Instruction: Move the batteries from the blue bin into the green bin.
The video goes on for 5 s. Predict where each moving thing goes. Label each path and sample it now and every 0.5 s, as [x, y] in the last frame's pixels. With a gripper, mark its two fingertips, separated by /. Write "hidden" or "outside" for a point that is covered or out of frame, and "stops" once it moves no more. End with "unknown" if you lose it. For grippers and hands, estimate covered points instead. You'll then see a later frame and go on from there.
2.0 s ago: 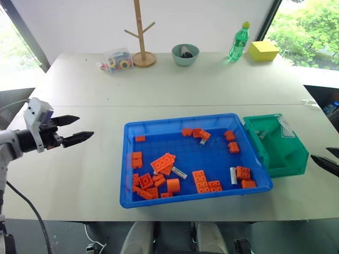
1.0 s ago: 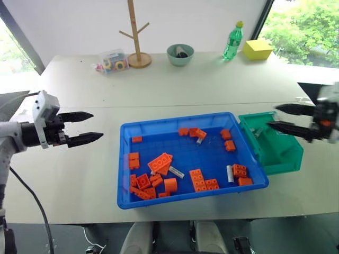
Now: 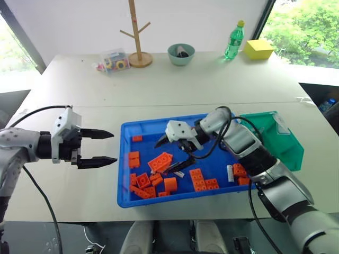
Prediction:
grey battery: [155, 168] [155, 168] [149, 165] [142, 163] [141, 162] [141, 162] [143, 166] [142, 149] [231, 124] [266, 150] [269, 152]
long orange brick: [159, 162] [159, 162] [153, 151] [151, 143] [151, 141] [151, 141] [151, 141] [152, 141] stops
long orange brick: [164, 165] [164, 165] [164, 161] [164, 160] [164, 160] [166, 160] [168, 158] stops
left gripper: [114, 135]/[118, 159] [115, 133]/[119, 158] [116, 131]/[120, 156] [117, 130]/[121, 154] [117, 128]/[122, 153] [117, 129]/[122, 152] [117, 125]/[124, 149] [120, 125]/[125, 149] [121, 127]/[126, 150] [123, 123]/[127, 146] [124, 121]/[128, 144]
right gripper: [155, 147]/[164, 173] [153, 148]/[160, 171] [151, 143]/[153, 158] [147, 135]/[149, 152] [135, 148]/[142, 168] [135, 153]/[145, 171] [143, 160]/[147, 168] [146, 144]/[147, 151] [237, 123]/[233, 129] [279, 129]/[265, 142] [219, 119]/[208, 131]

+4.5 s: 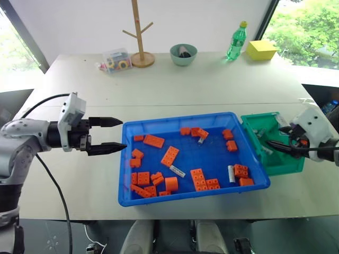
grey battery: [266, 150] [269, 152] hidden hidden hidden [267, 152] [263, 158] [266, 161] hidden [267, 159] hidden
grey battery: [177, 171] [177, 171] [177, 171] [206, 154] [235, 137] [270, 132] [266, 143] hidden hidden hidden hidden
left gripper: [123, 123]/[127, 146] [124, 121]/[128, 144] [126, 122]/[129, 146] [128, 123]/[131, 146] [130, 123]/[133, 146] [133, 123]/[136, 147] [134, 121]/[137, 144] [134, 119]/[137, 143] [134, 118]/[138, 142] stops
right gripper: [279, 129]/[265, 142] [219, 119]/[208, 131] [188, 152]/[179, 164] [214, 141]/[206, 150] [240, 130]/[234, 137] [273, 131]/[268, 135] [270, 110]/[257, 120] [212, 120]/[202, 129] [206, 127]/[196, 135] [206, 125]/[195, 133] [203, 127]/[195, 134]

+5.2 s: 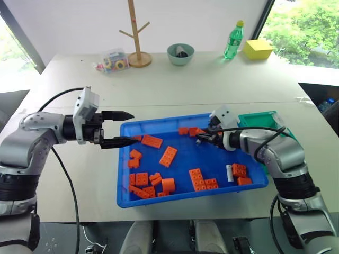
grey battery: hidden [273, 160] hidden hidden hidden hidden [280, 157] hidden hidden hidden hidden
grey battery: [201, 138] [201, 138] [201, 138] [201, 138] [213, 131] [234, 120] [254, 109] [265, 118] [267, 126] [269, 134] [269, 134]
small orange brick: [201, 133] [213, 126] [217, 131] [216, 137] [217, 140] [219, 141] stops
right gripper: [202, 129]/[195, 135] [217, 124]/[211, 129] [216, 127]/[207, 135] [210, 131]/[197, 142] [220, 126]/[206, 138] [240, 115]/[225, 127] [259, 103]/[244, 115] [263, 118]/[253, 134] [253, 136]/[248, 158] [243, 155]/[244, 182] [232, 155]/[236, 182]

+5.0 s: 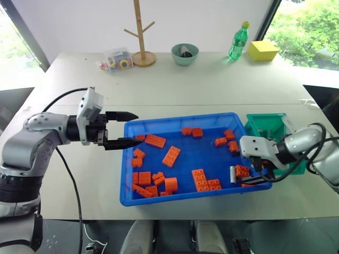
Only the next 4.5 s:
grey battery: [233, 175] [234, 177] [219, 180] [219, 181] [217, 180] [215, 175] [211, 165] [207, 154] [236, 138] [264, 139]
long orange brick: [200, 180] [200, 180] [199, 180] [198, 180] [196, 180] [195, 179] [193, 178] [191, 177] stops
square orange brick: [214, 185] [214, 185] [211, 185] [211, 184] [209, 184] [208, 183] [206, 181] [204, 180] stops
right gripper: [232, 155]/[236, 182] [226, 159]/[236, 185] [224, 155]/[232, 180] [210, 157]/[223, 183] [206, 160]/[224, 182] [201, 160]/[219, 178] [204, 154]/[215, 166] [206, 148]/[211, 155] [241, 127]/[241, 138] [279, 119]/[276, 136]

